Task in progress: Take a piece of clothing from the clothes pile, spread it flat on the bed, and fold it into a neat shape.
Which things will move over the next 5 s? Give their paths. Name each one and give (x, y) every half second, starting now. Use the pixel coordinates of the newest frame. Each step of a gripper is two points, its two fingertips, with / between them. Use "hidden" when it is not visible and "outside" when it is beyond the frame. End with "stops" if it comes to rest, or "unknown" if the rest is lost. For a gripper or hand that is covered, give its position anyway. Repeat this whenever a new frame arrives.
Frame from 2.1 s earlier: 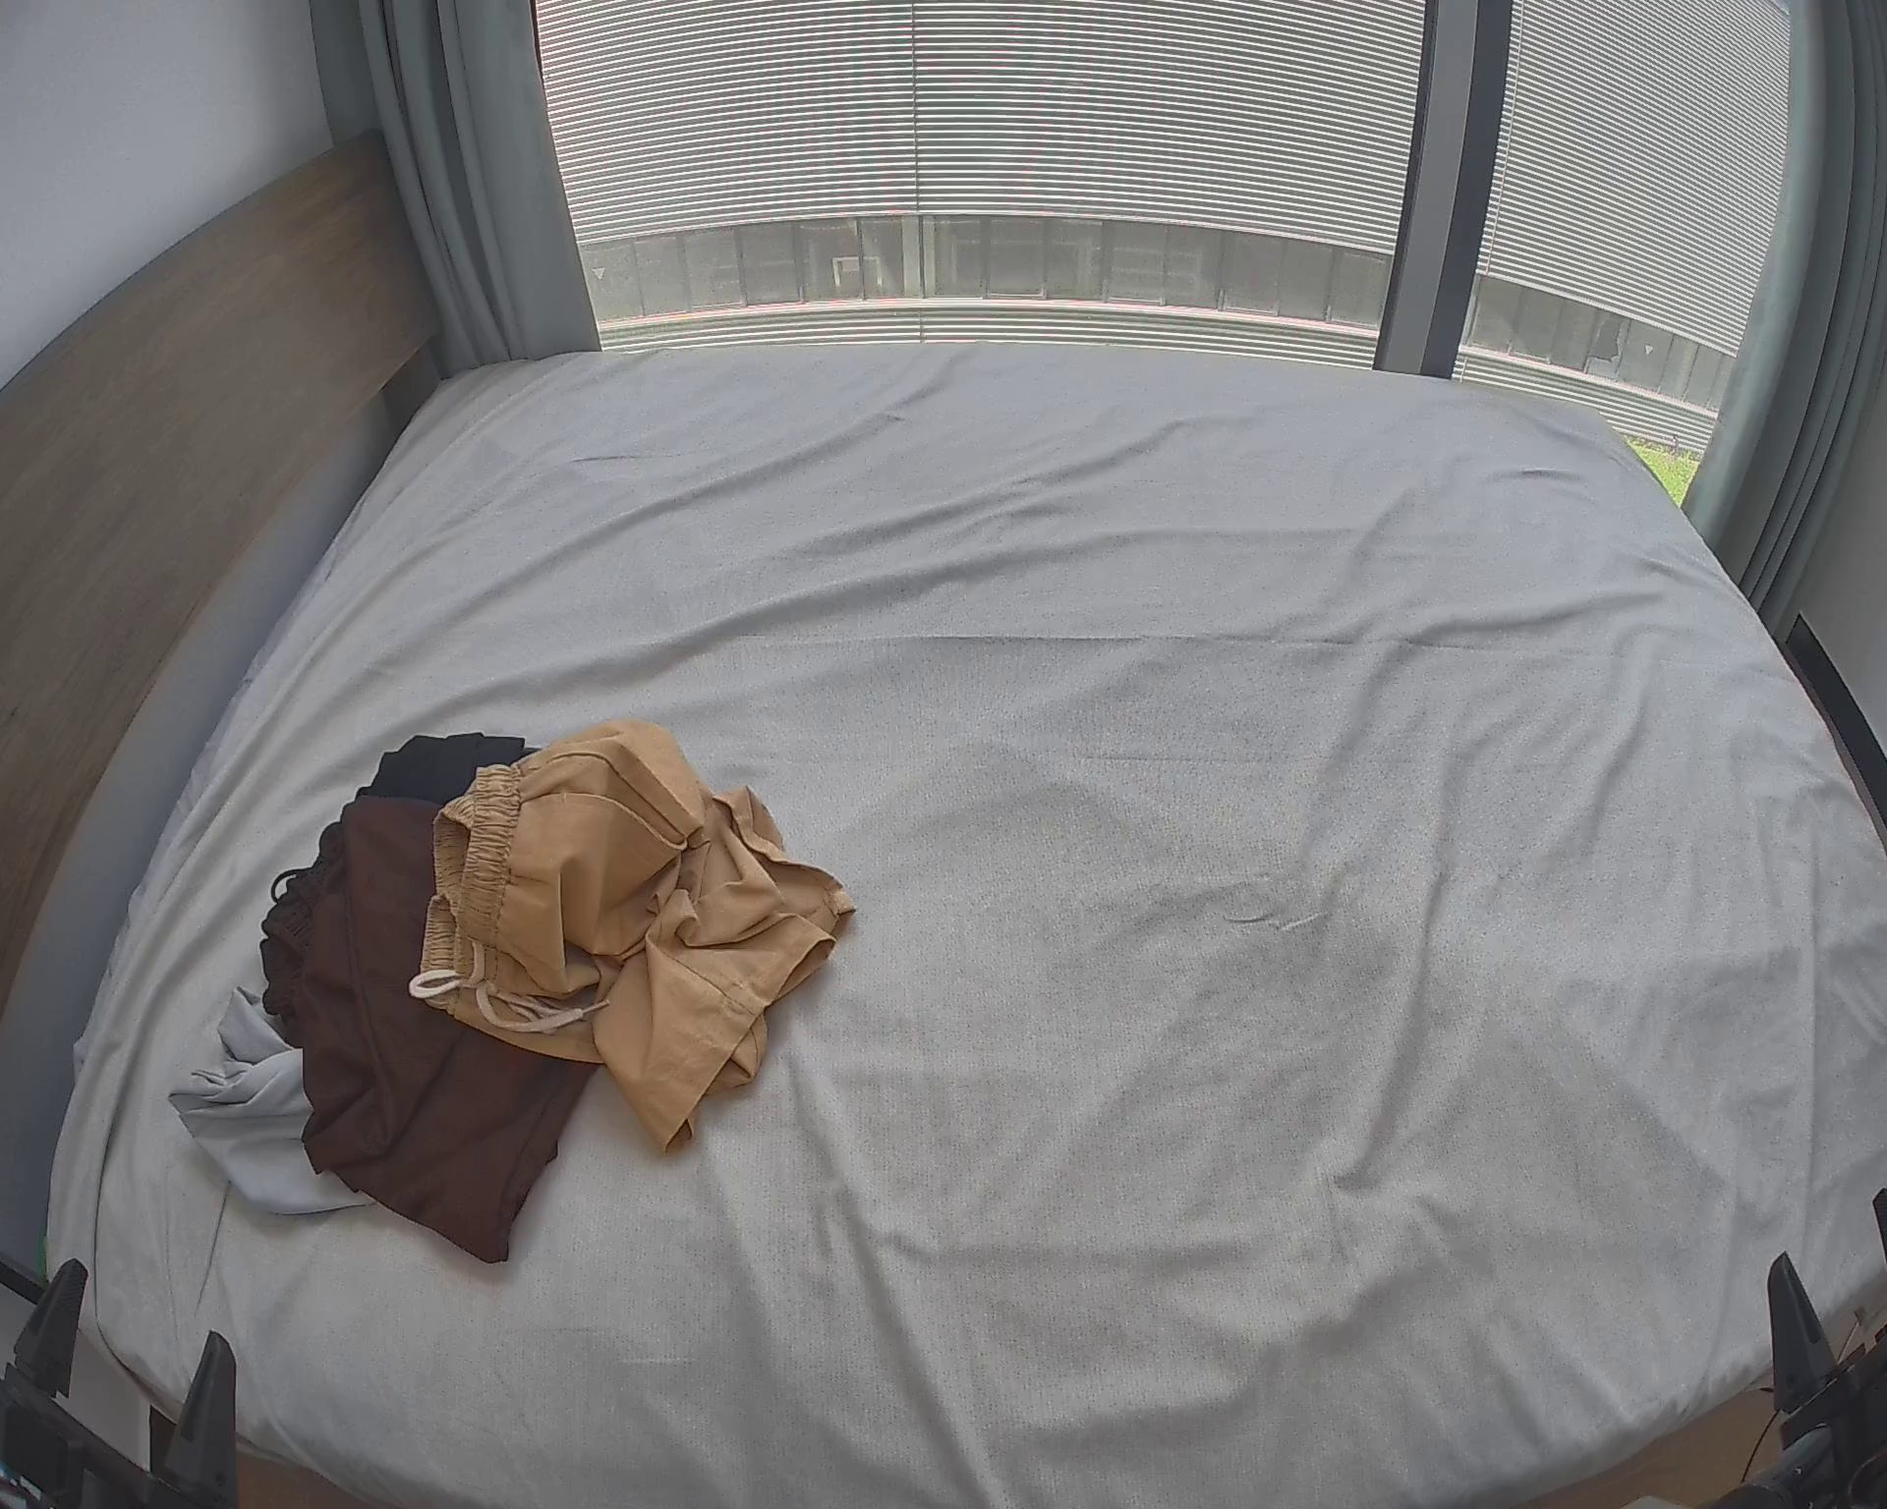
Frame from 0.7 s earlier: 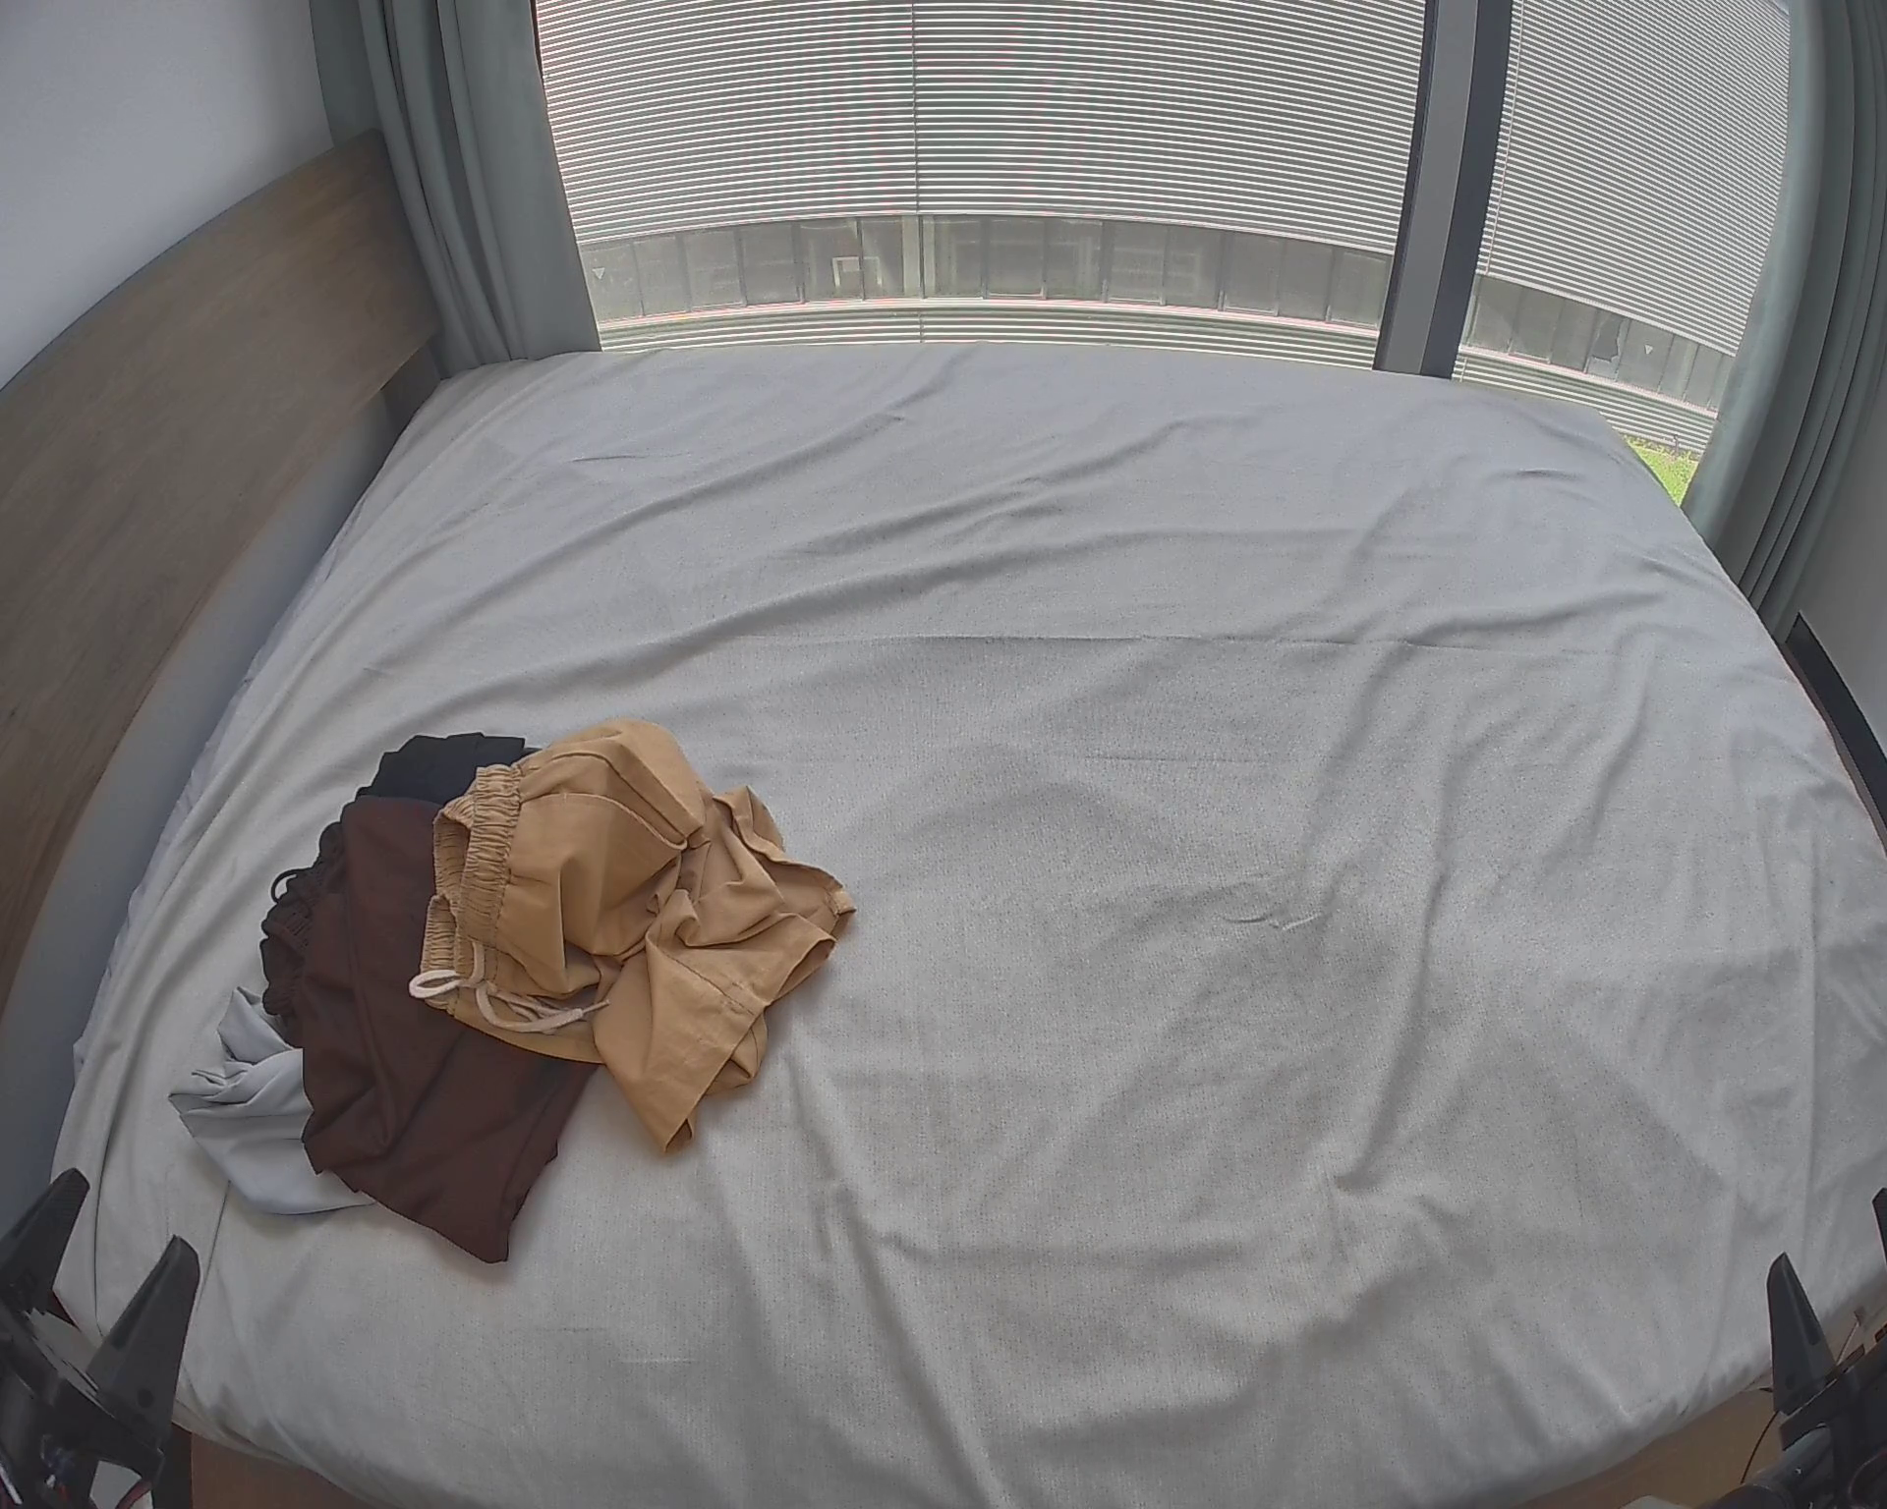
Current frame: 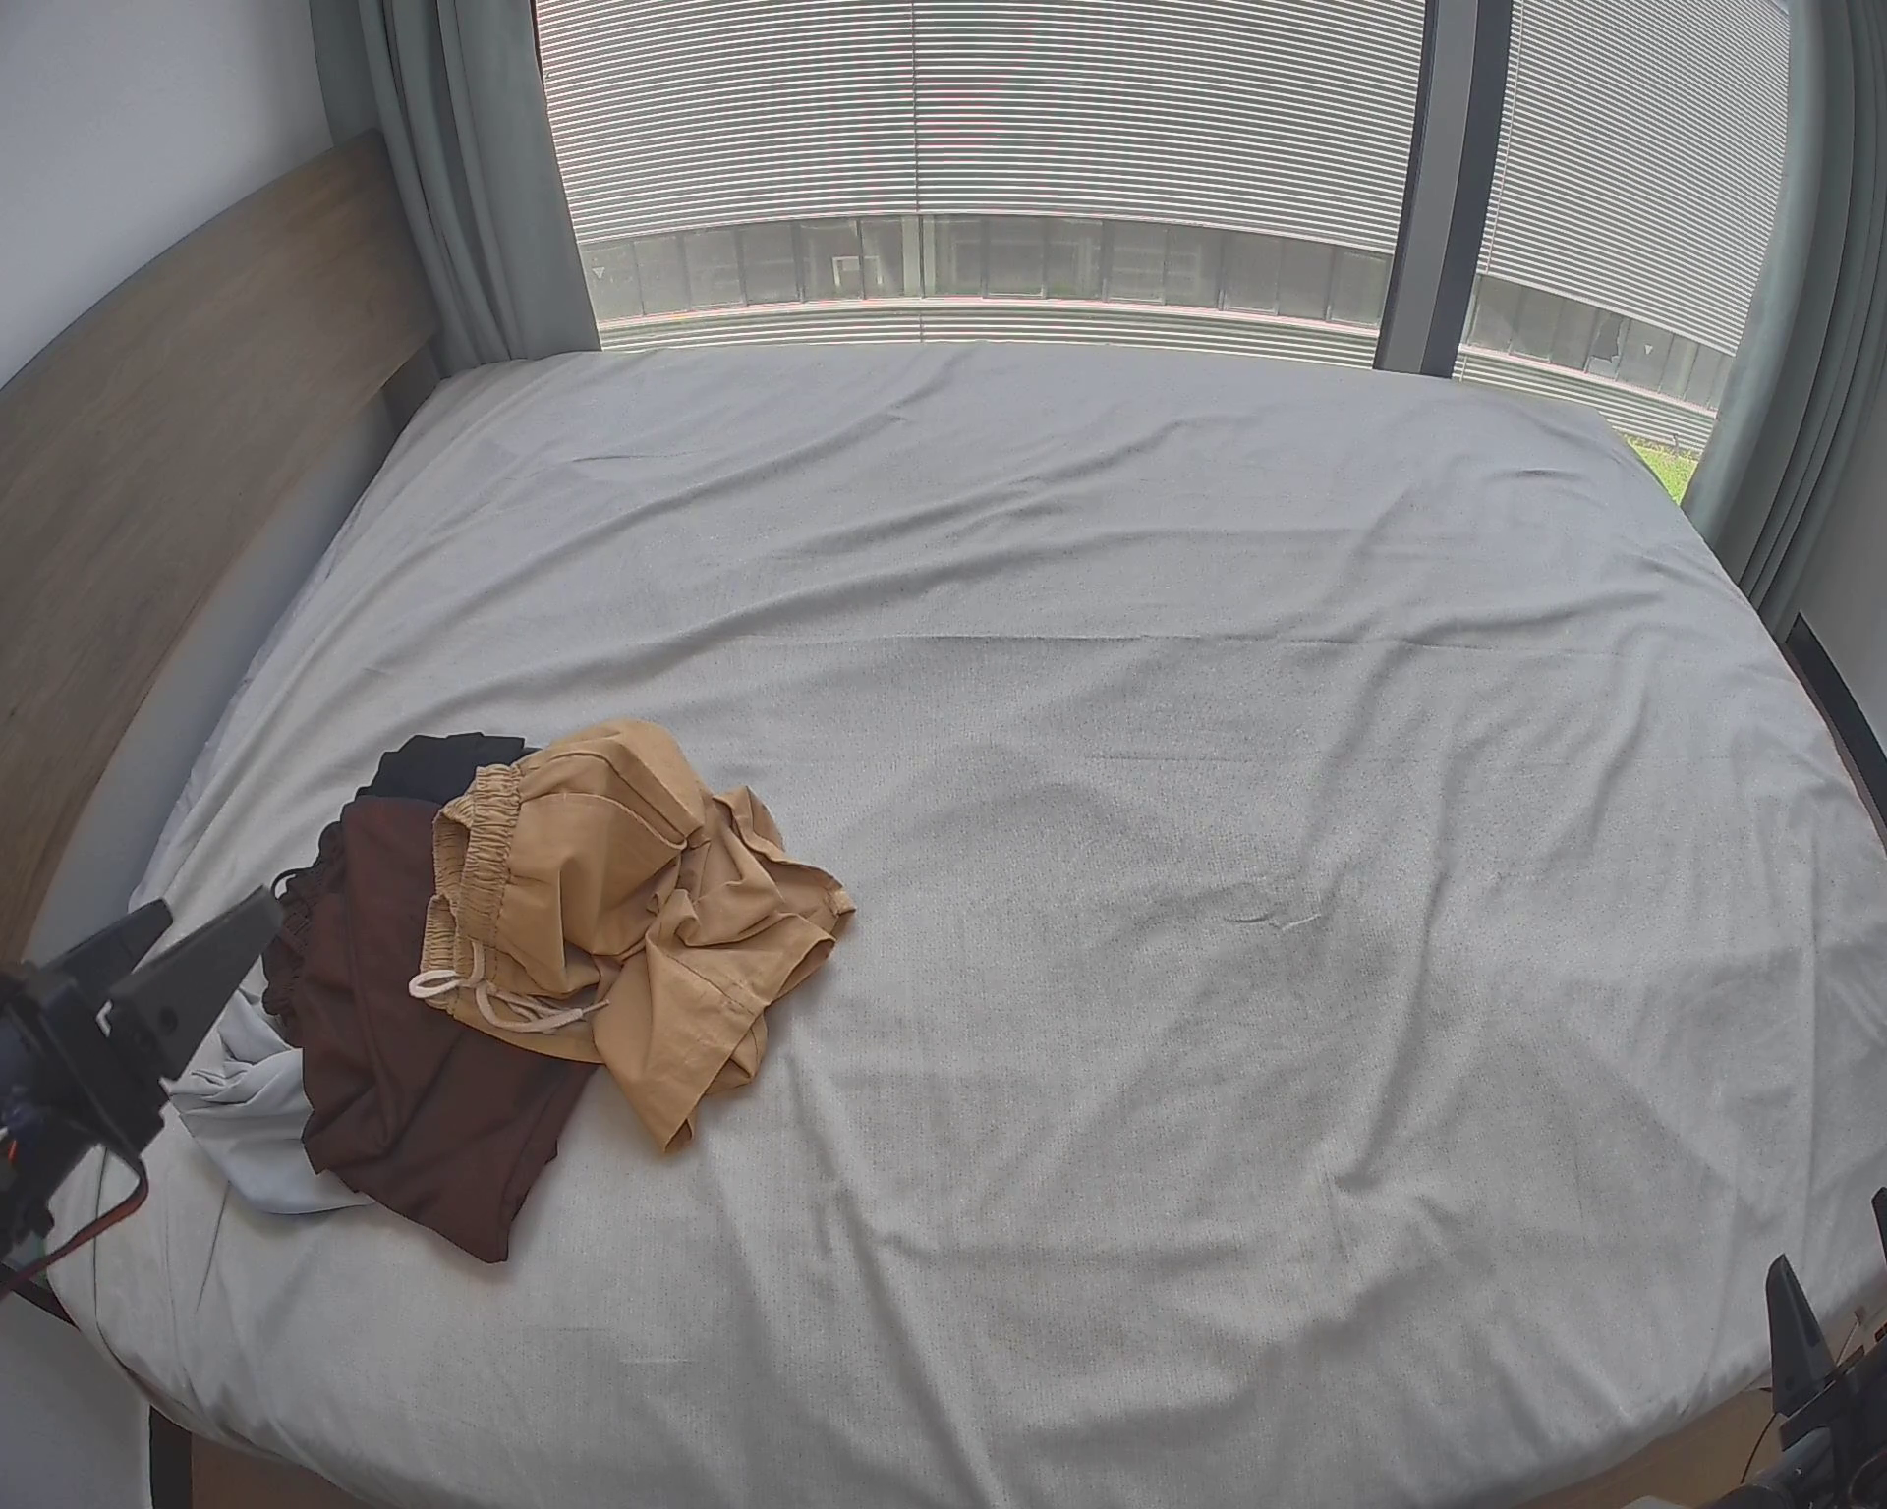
robot's left gripper: (160, 908)/(258, 903) (269, 835)/(379, 808) (333, 851)/(441, 810) (371, 819)/(473, 769) (400, 827)/(498, 777) (435, 818)/(528, 763) (478, 807)/(570, 758) (509, 800)/(600, 752) (553, 780)/(562, 775) (569, 762)/(573, 756) (588, 758)/(591, 751)

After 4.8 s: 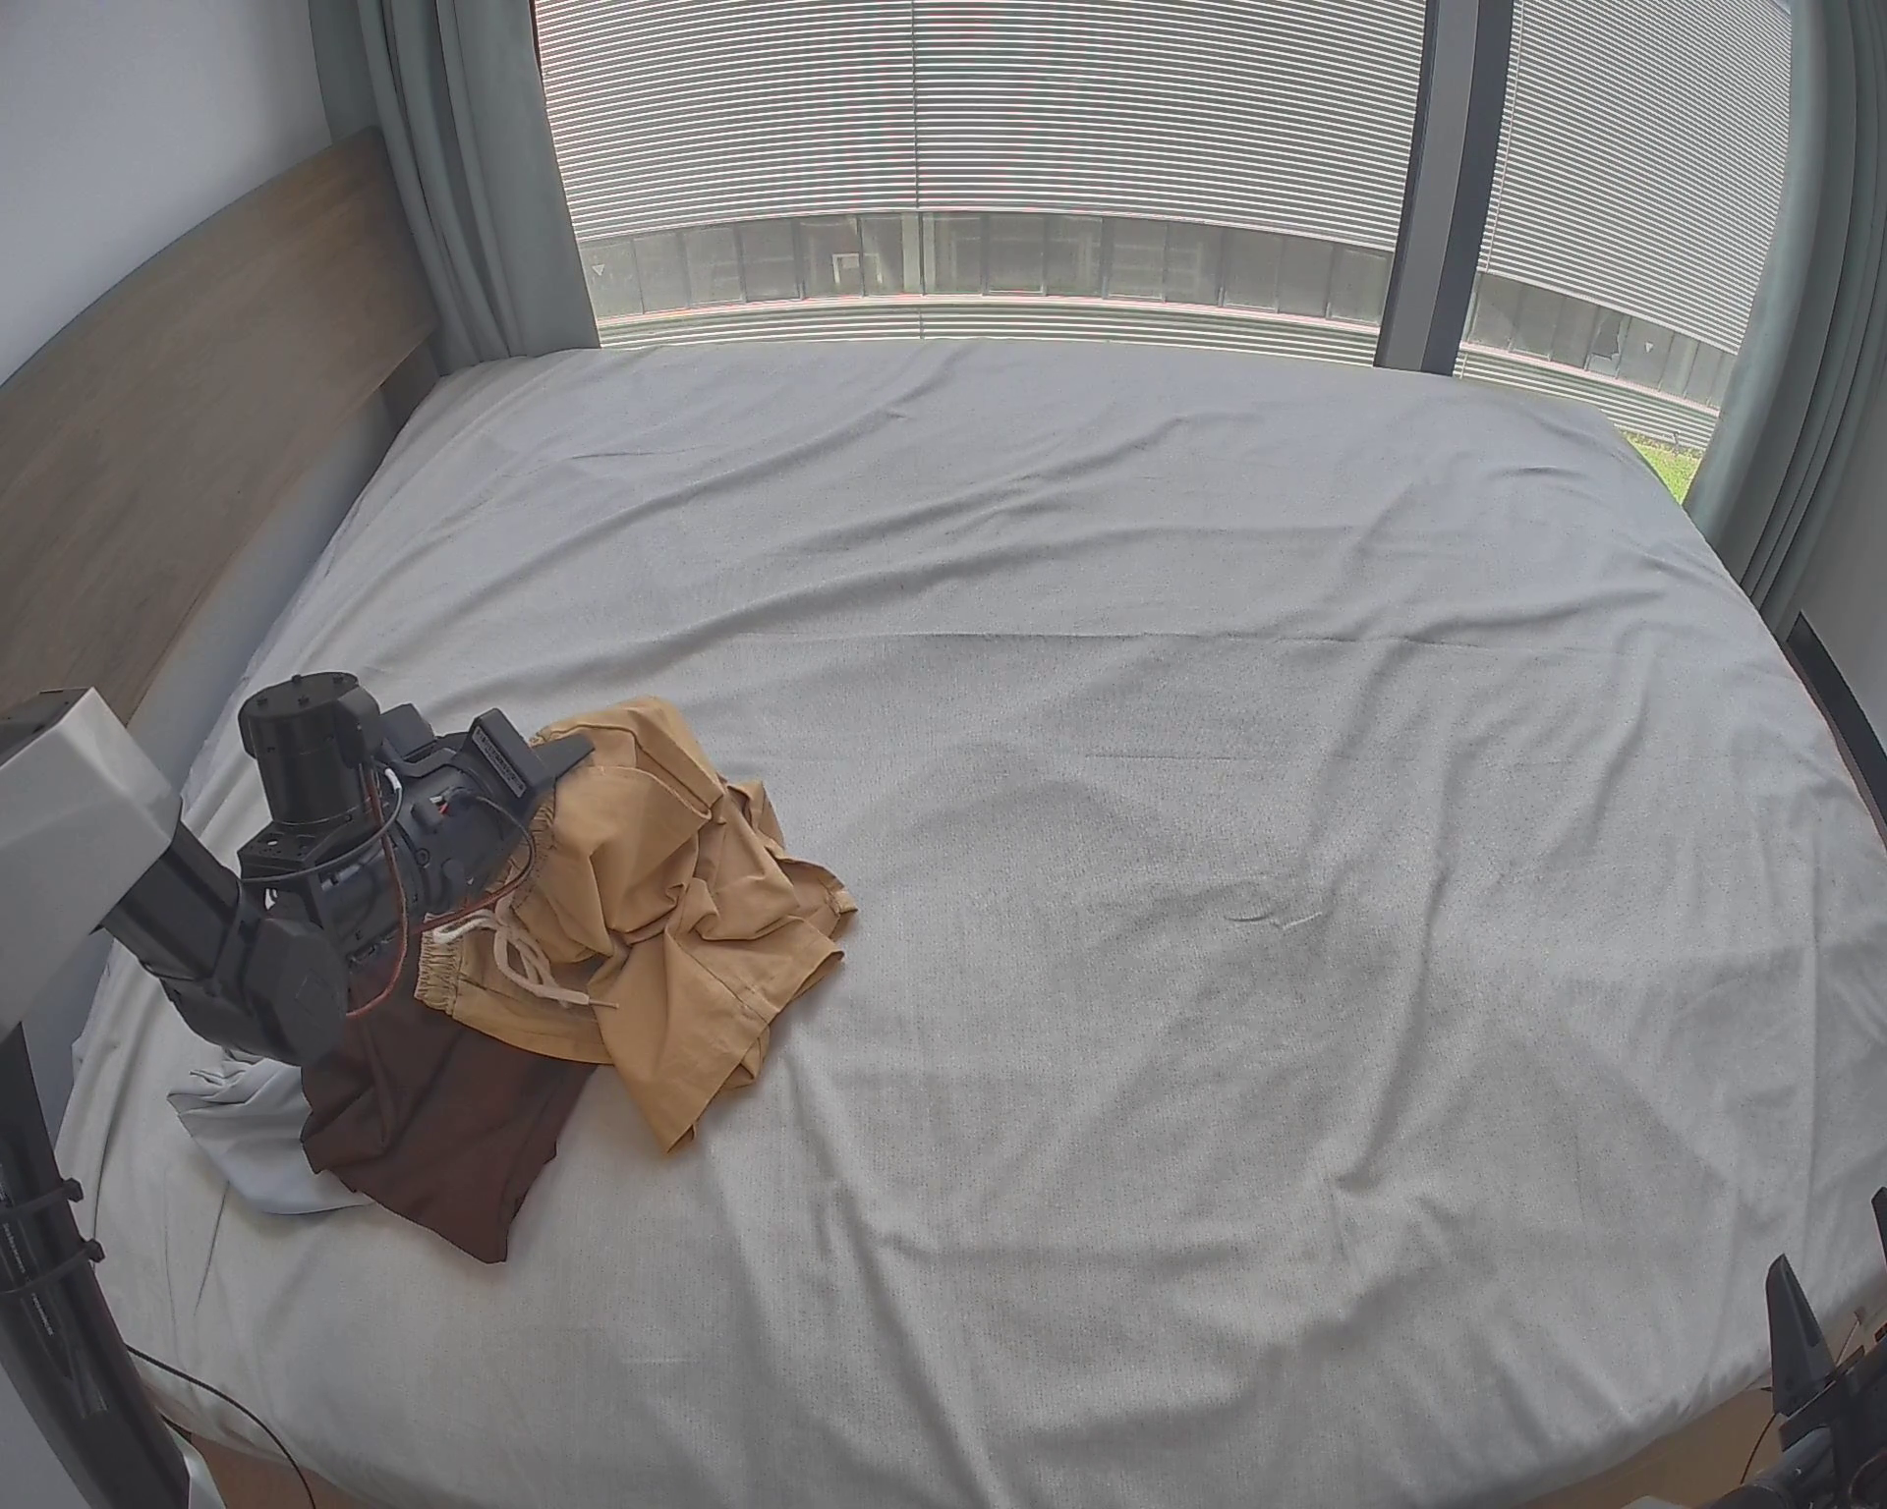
tan drawstring shorts: (634, 905) (636, 903) (646, 899) (722, 893) (790, 884) (864, 878) (1022, 870) (1159, 851) (1144, 889) (1062, 937) (976, 965)
robot's left gripper: (583, 749)/(587, 743) (598, 762)/(600, 754) (625, 726)/(625, 716) (736, 669)/(735, 657) (826, 623)/(825, 609) (948, 553)/(946, 537) (1117, 453)/(1114, 433) (1337, 335)/(1331, 312) (1345, 457)/(1341, 437) (998, 549)/(995, 535) (809, 606)/(806, 594)

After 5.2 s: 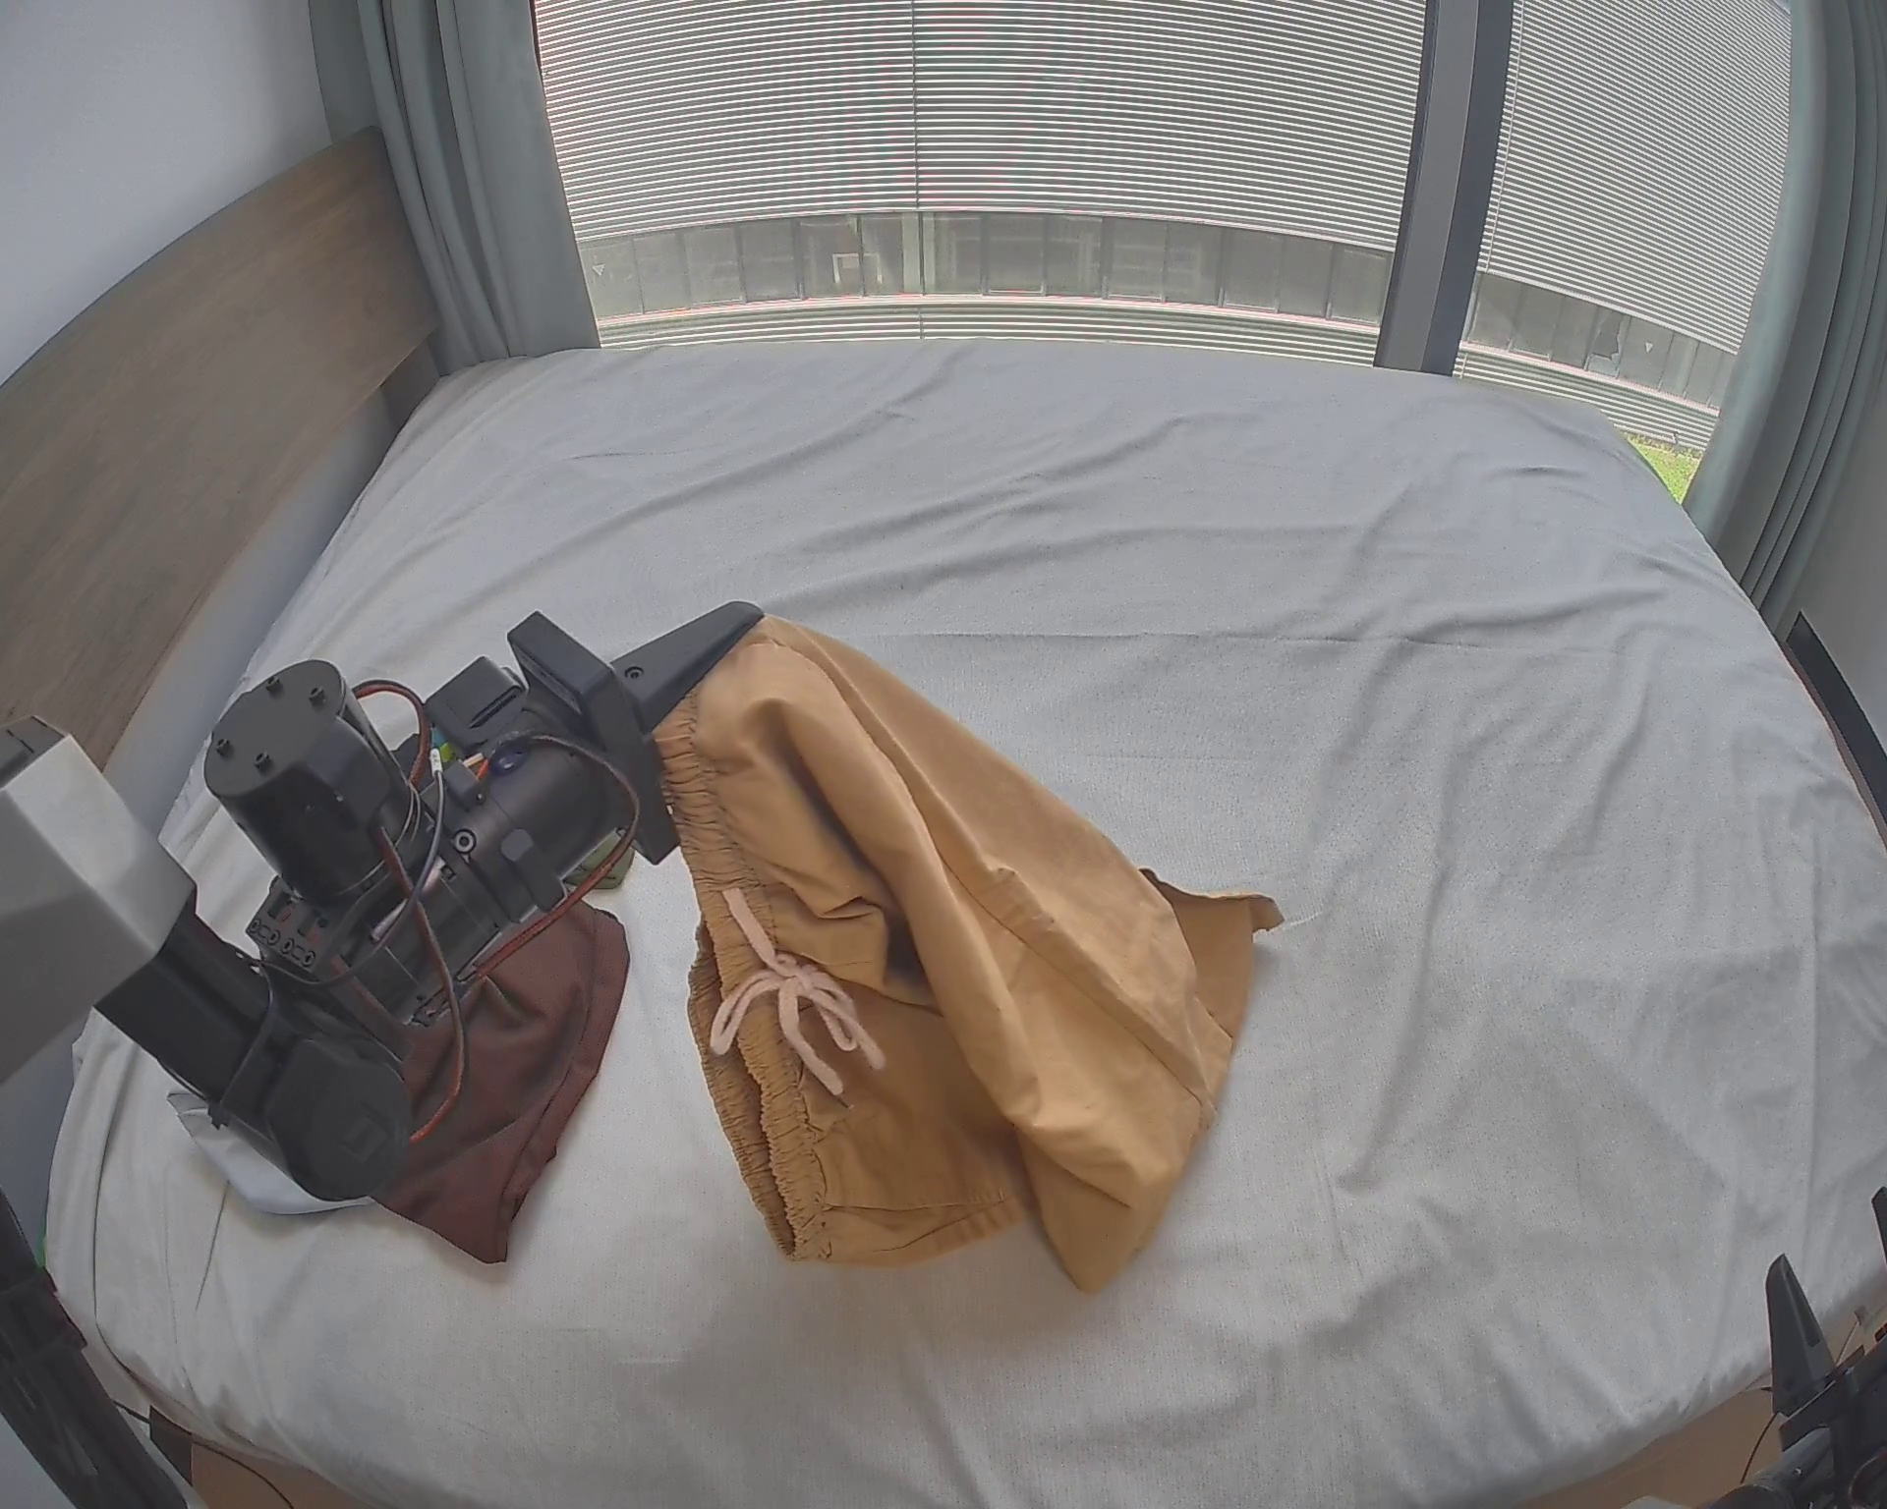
tan drawstring shorts: (952, 970) (900, 985) (886, 1009) (893, 1026) (901, 1037) stops
robot's left gripper: (751, 622)/(749, 611) (640, 660)/(639, 651) (625, 720)/(626, 712) (639, 764)/(642, 758) (688, 798)/(692, 794) (711, 799)/(716, 795) stops
robot's right gripper: (1786, 1251)/(1882, 1188) (1786, 1251)/(1882, 1188) (1786, 1251)/(1882, 1188) (1787, 1250)/(1883, 1188) (1789, 1248)/(1883, 1186) (1853, 1193)/outside outside (1623, 754)/(1646, 773) (1361, 818)/(1424, 842) (1247, 927)/(1321, 946) (1180, 974)/(1248, 1009)

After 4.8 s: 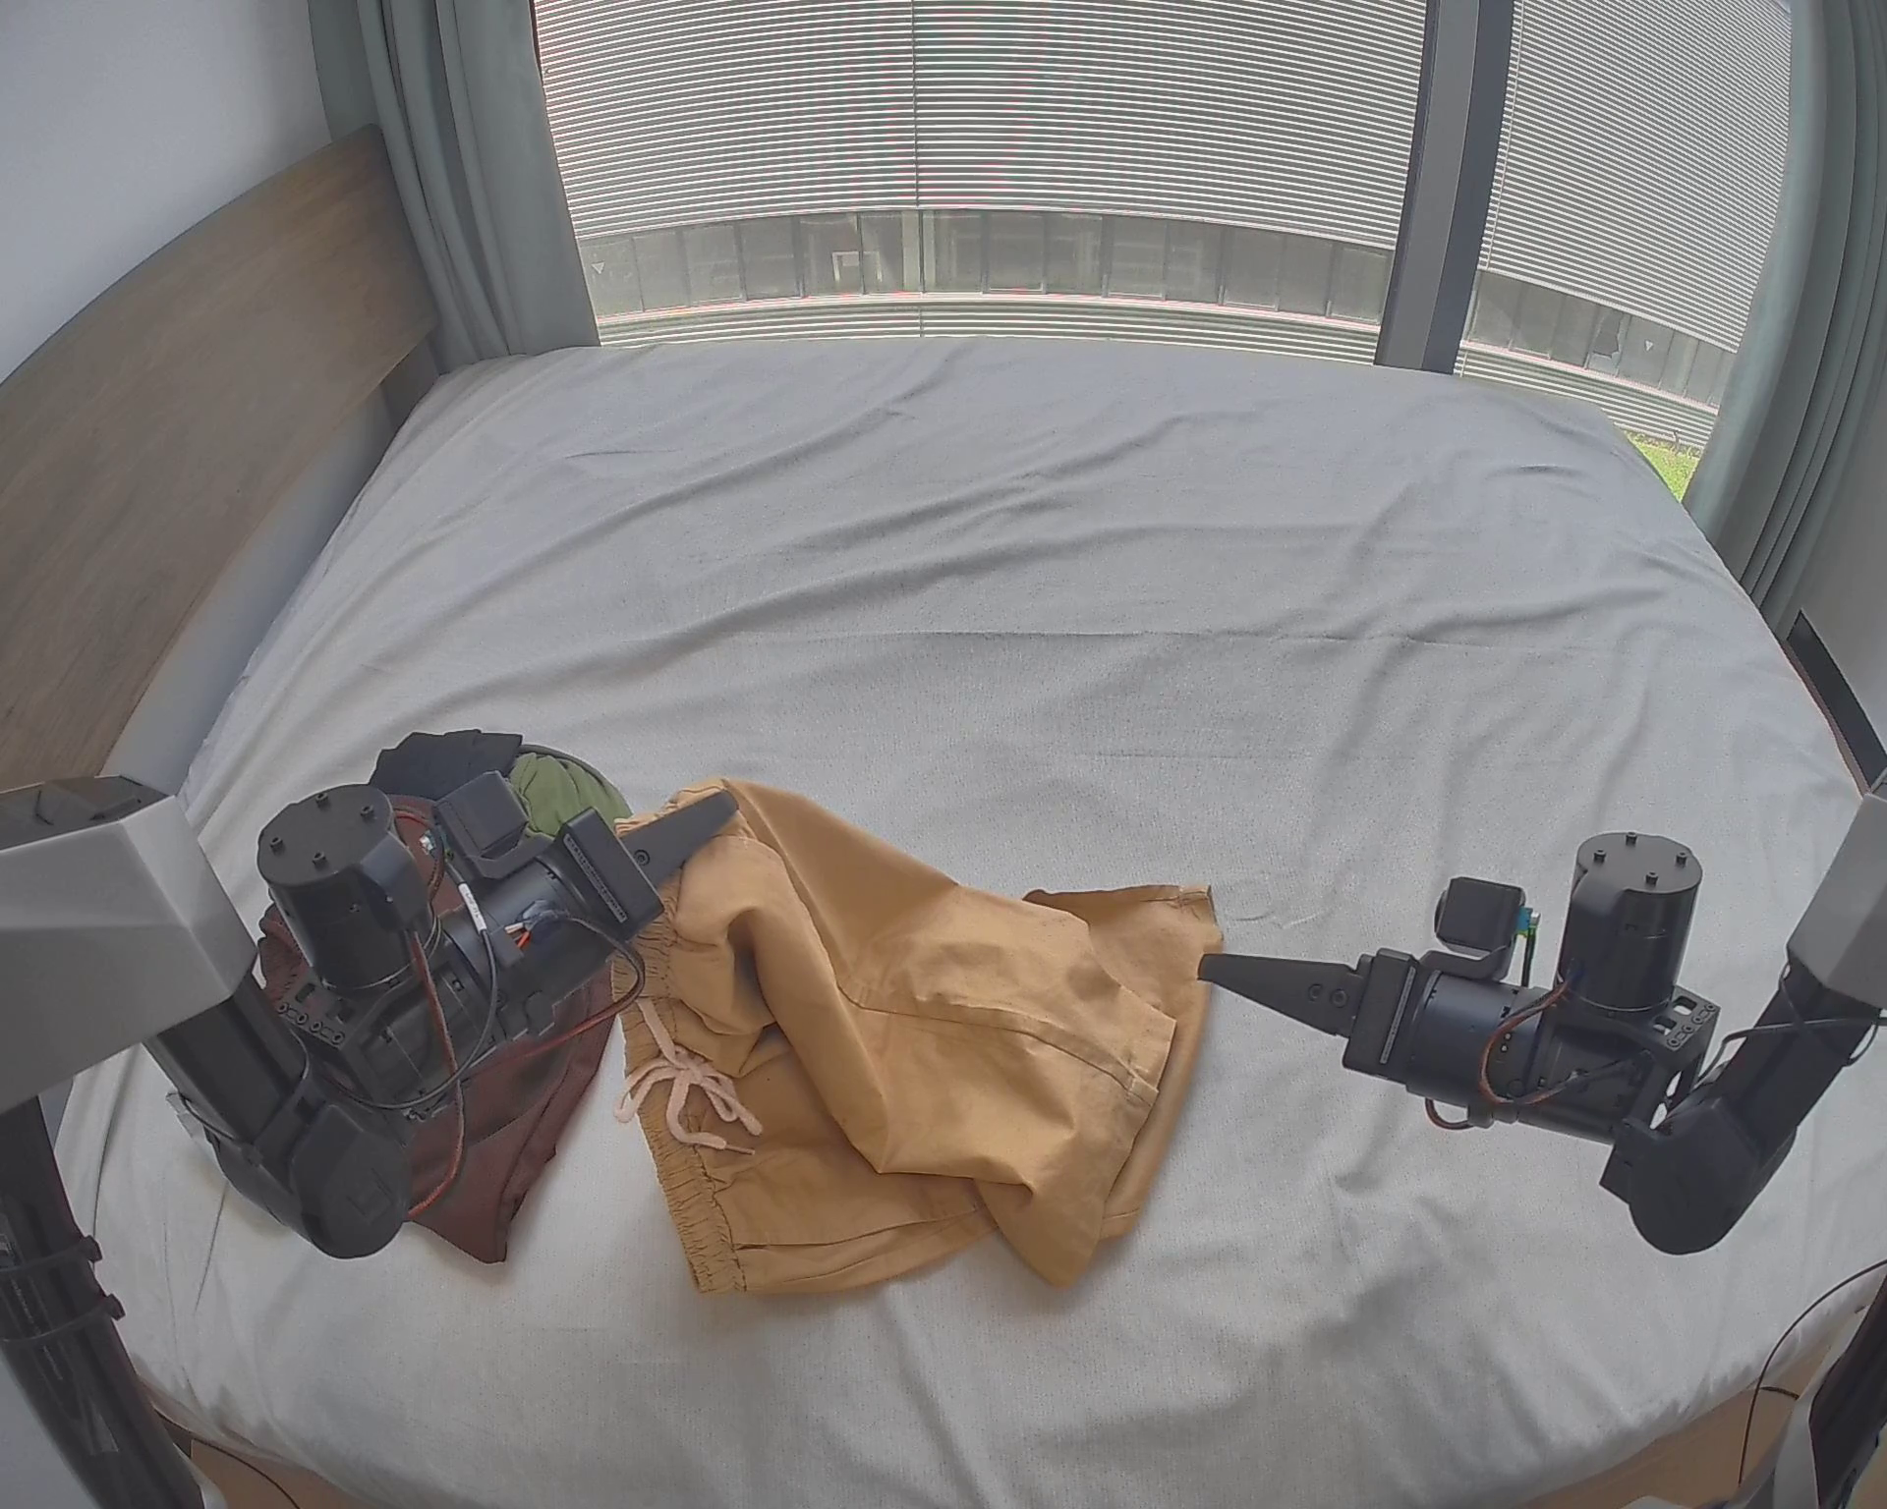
tan drawstring shorts: (911, 1046) (911, 1046) (911, 1046) (911, 1046) (911, 1043) (911, 1043) (911, 1041) (914, 1034) (935, 1014) (949, 987) (956, 964)
robot's left gripper: (722, 805)/(727, 801) (720, 808)/(725, 803) (718, 804)/(723, 800) (718, 803)/(722, 798) (719, 806)/(723, 802) (718, 807)/(722, 802) (719, 804)/(723, 799) (722, 786)/(726, 781) (723, 787)/(727, 784) (705, 774)/(710, 772) (671, 771)/(676, 769)
robot's right gripper: (1208, 957)/(1278, 986) (1138, 1032)/(1207, 1064) (1095, 1075)/(1168, 1107) (1051, 1050)/(1119, 1089) (1060, 991)/(1119, 1037) (1031, 986)/(1089, 1030) (1067, 1014)/(1070, 1016) (1134, 981)/(1137, 983) (1226, 879)/(1229, 882) (1282, 810)/(1284, 812) (1328, 771)/(1330, 773)

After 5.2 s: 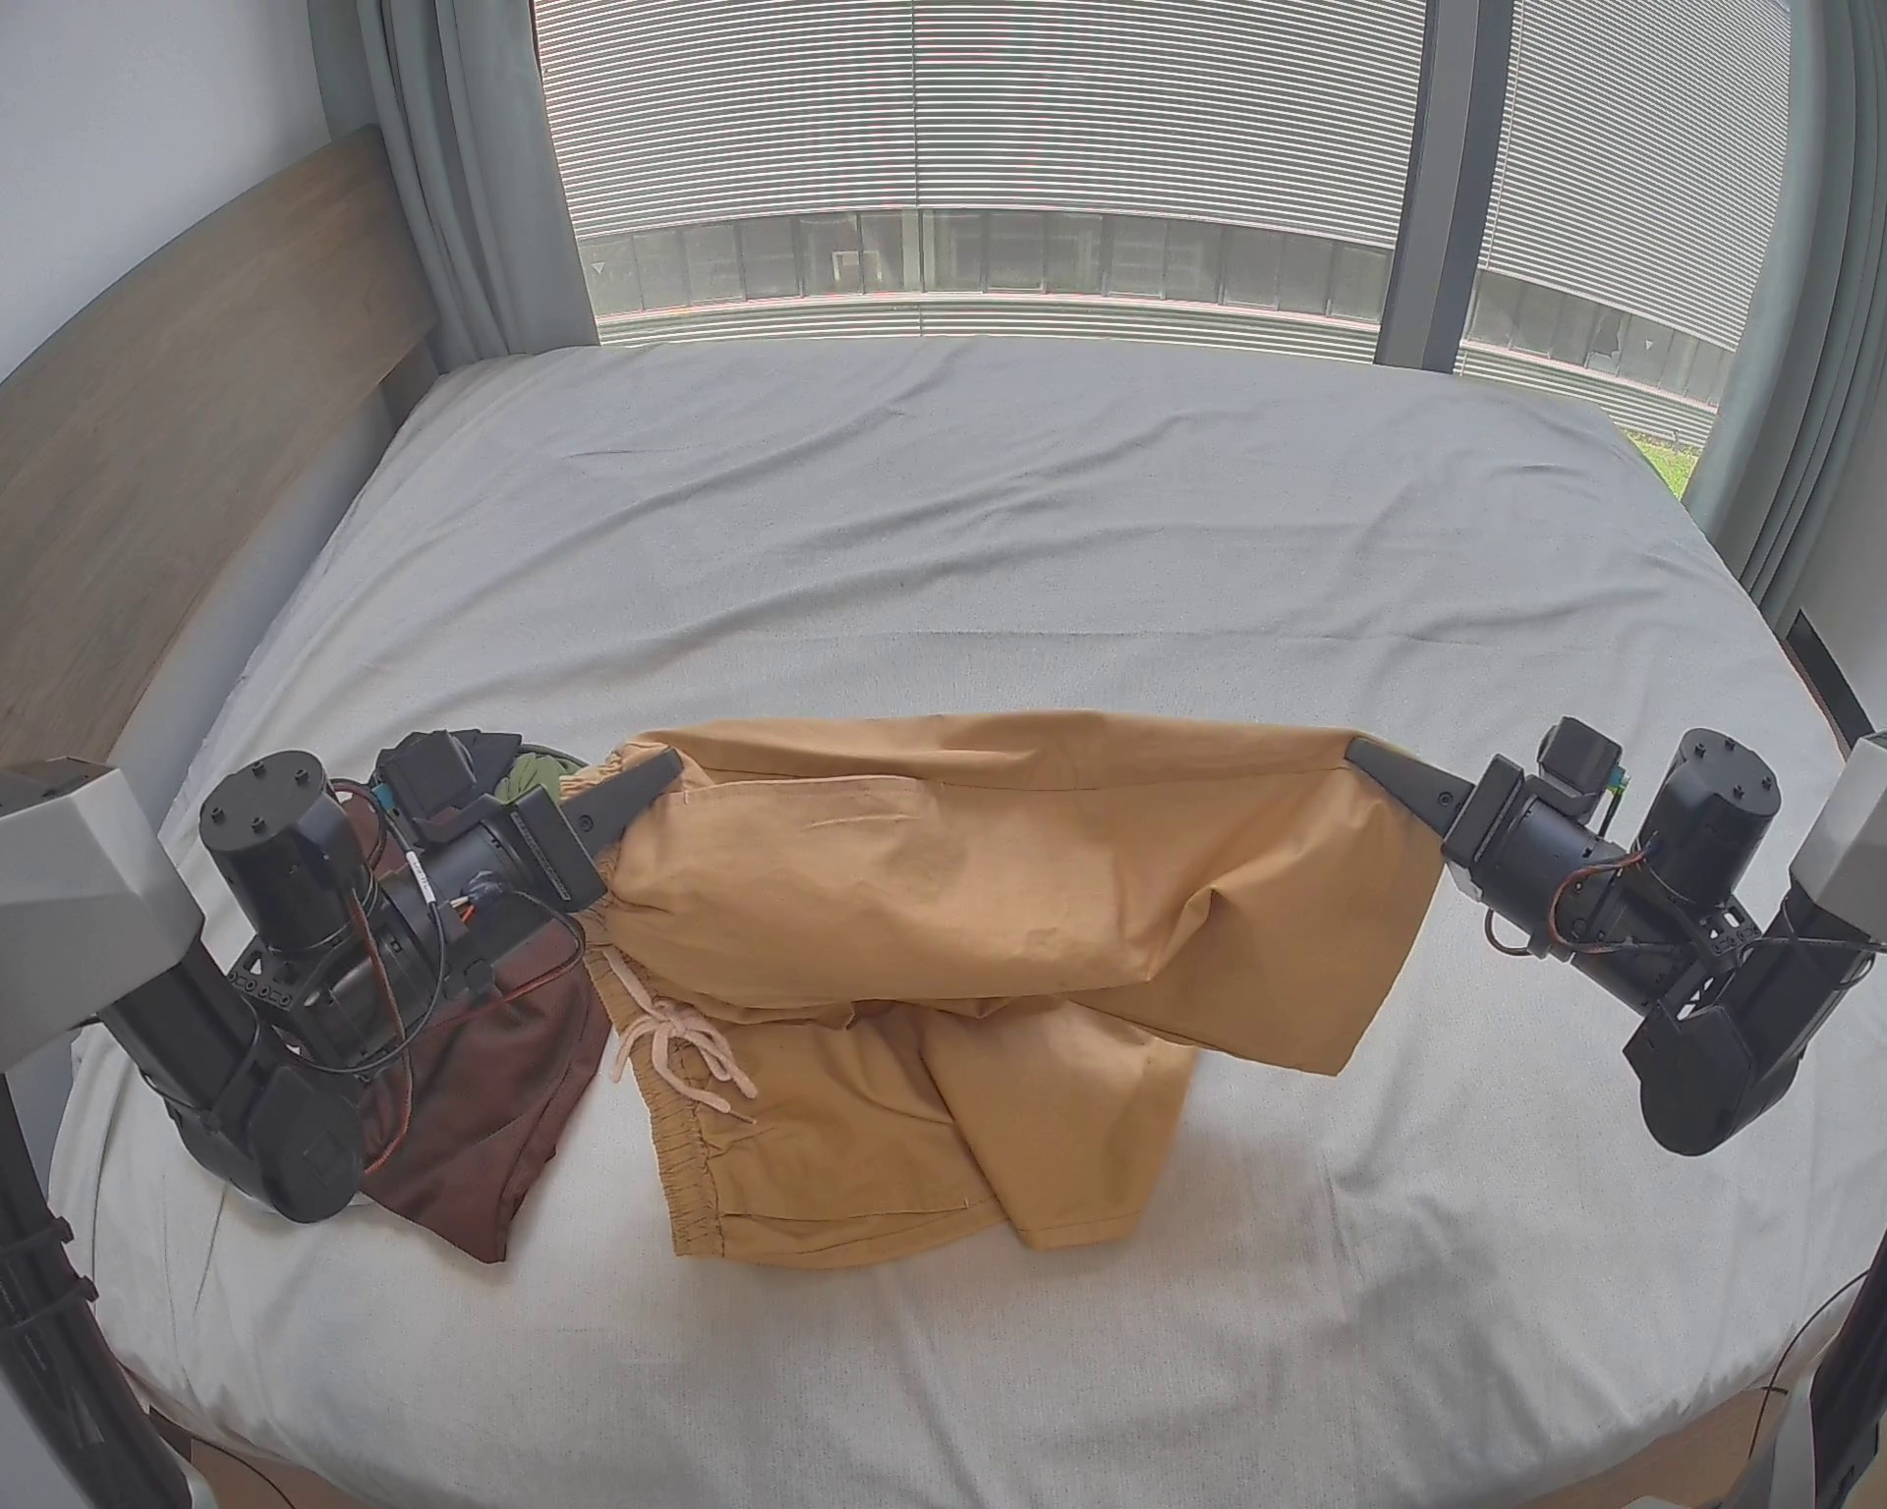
tan drawstring shorts: (958, 955) (970, 922) (977, 918) (984, 913) (986, 901) (982, 875) (972, 878) (966, 879) (962, 884) (951, 910) (939, 945)
robot's left gripper: (665, 761)/(671, 759) (653, 722)/(657, 719) (653, 727)/(658, 725) (653, 728)/(659, 726) (652, 691)/(657, 688) (656, 646)/(662, 644) (671, 631)/(676, 628) (683, 630)/(688, 627) (692, 633)/(696, 631) (666, 651)/(724, 626) (676, 707)/(754, 664)
robot's right gripper: (1355, 743)/(1357, 746) (1400, 696)/(1401, 699) (1435, 658)/(1436, 661) (1444, 673)/(1445, 676) (1412, 683)/(1413, 685) (1373, 623)/(1375, 625) (1332, 627)/(1334, 629) (1303, 633)/(1306, 635) (1296, 629)/(1298, 631) (1287, 590)/(1311, 611) (1292, 657)/(1343, 685)

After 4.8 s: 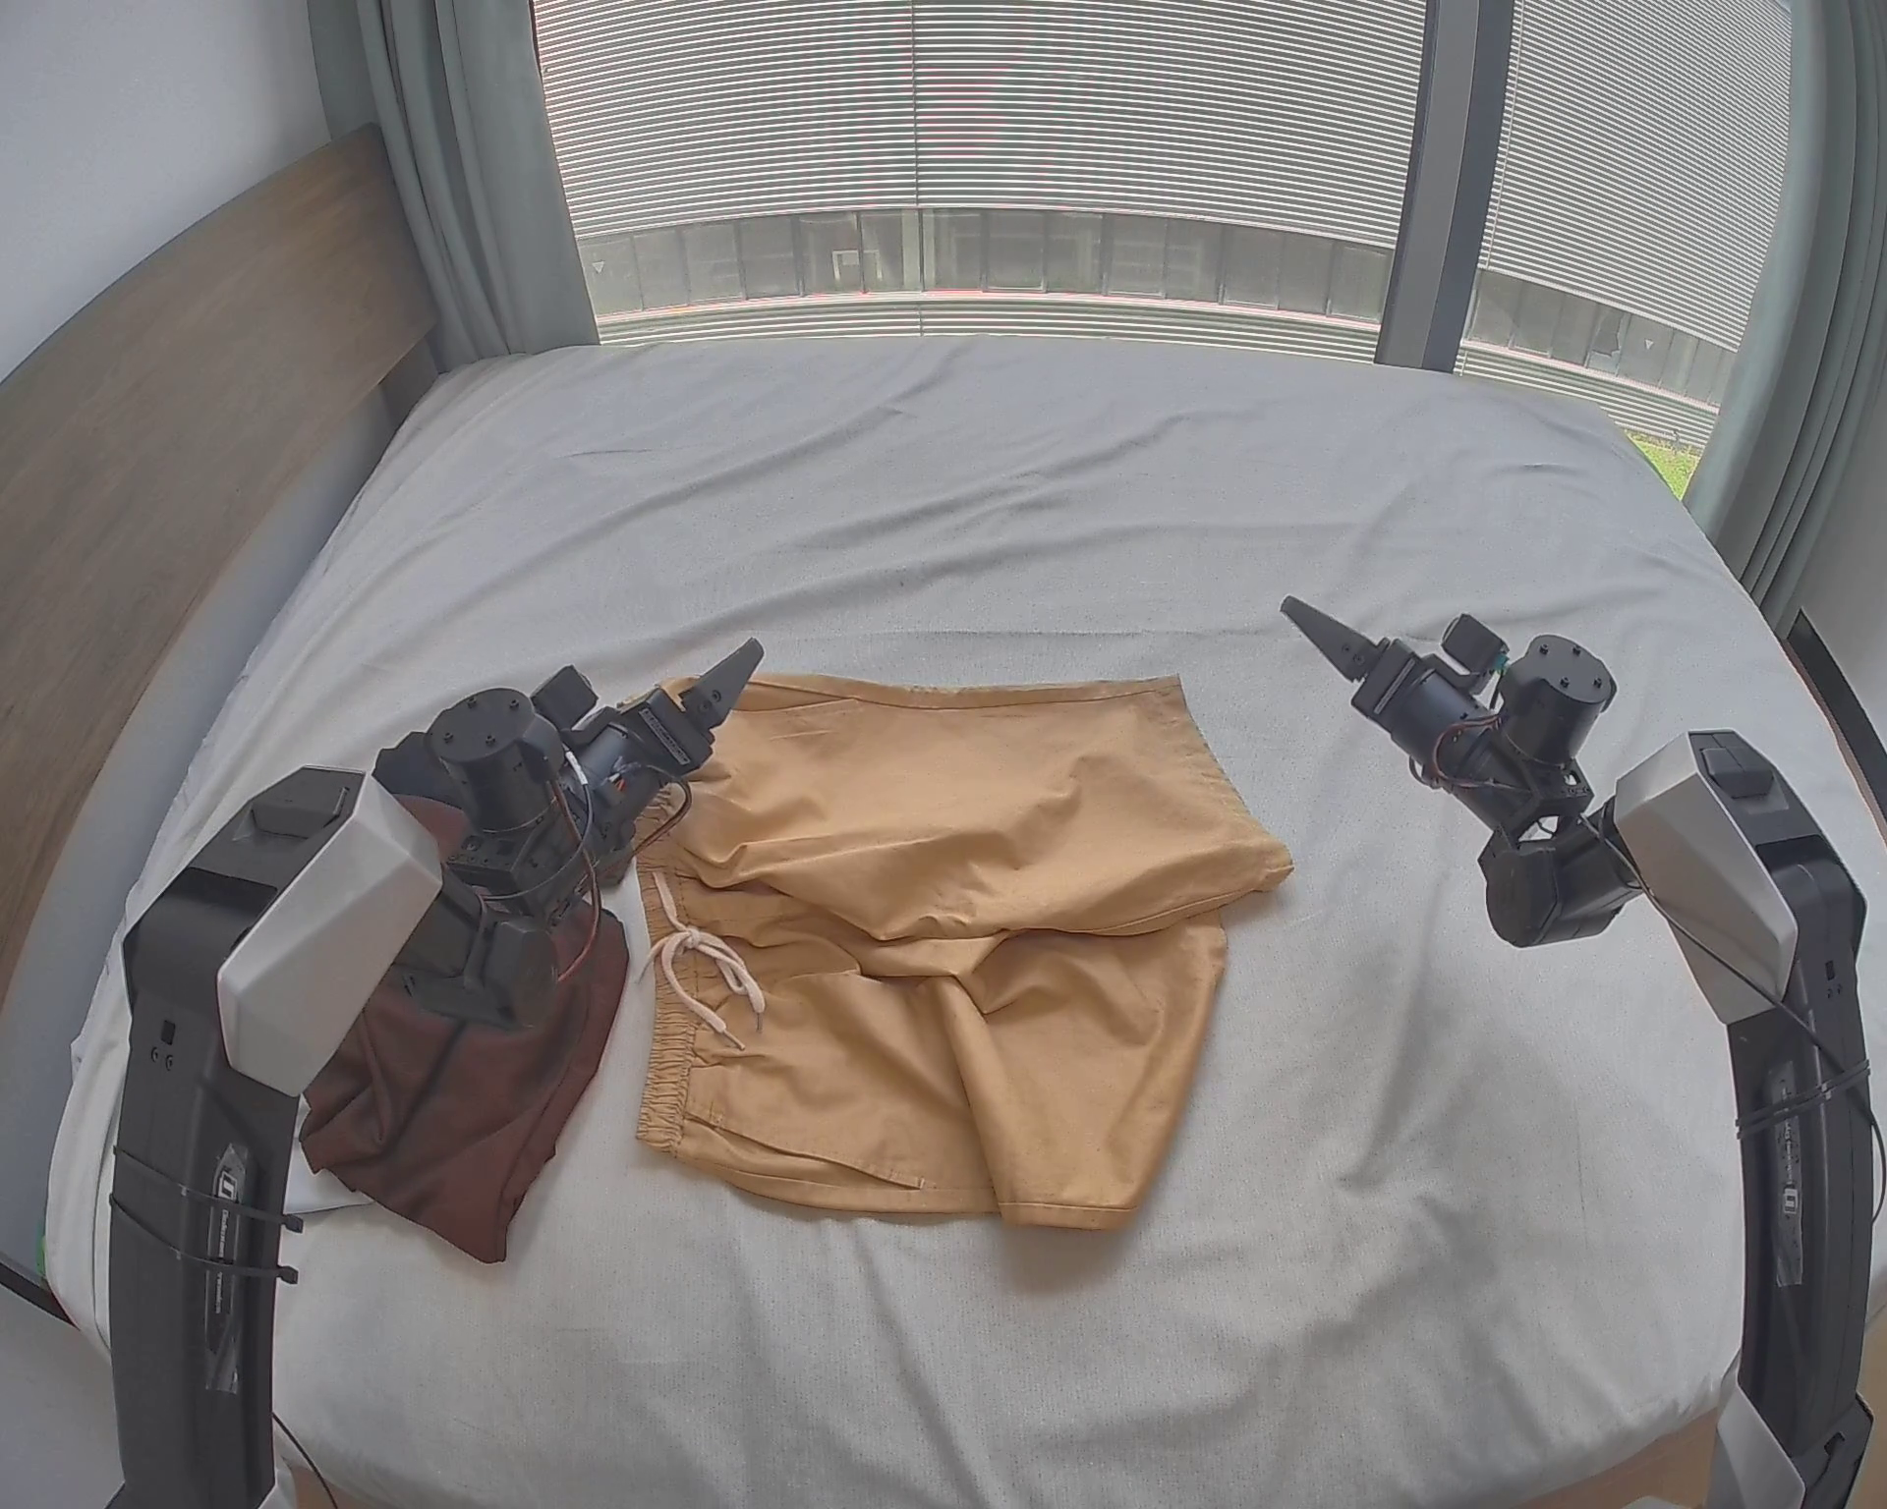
robot's left gripper: (676, 687)/(752, 648) (647, 742)/(734, 695) (604, 764)/(704, 726) (670, 786)/(763, 760) (689, 819)/(778, 790) (688, 821)/(777, 791) (688, 823)/(777, 793) (687, 821)/(776, 792) (685, 825)/(773, 796) (676, 822)/(763, 792) (669, 822)/(756, 792)
robot's right gripper: (1292, 601)/(1338, 634) (1288, 734)/(1342, 756) (1270, 814)/(1325, 833) (1202, 904)/(1262, 918) (1176, 920)/(1239, 929) (1194, 929)/(1197, 930) (1229, 987)/(1233, 988) (1240, 904)/(1244, 904) (1137, 846)/(1141, 846) (1022, 847)/(1027, 847) (961, 912)/(965, 912)

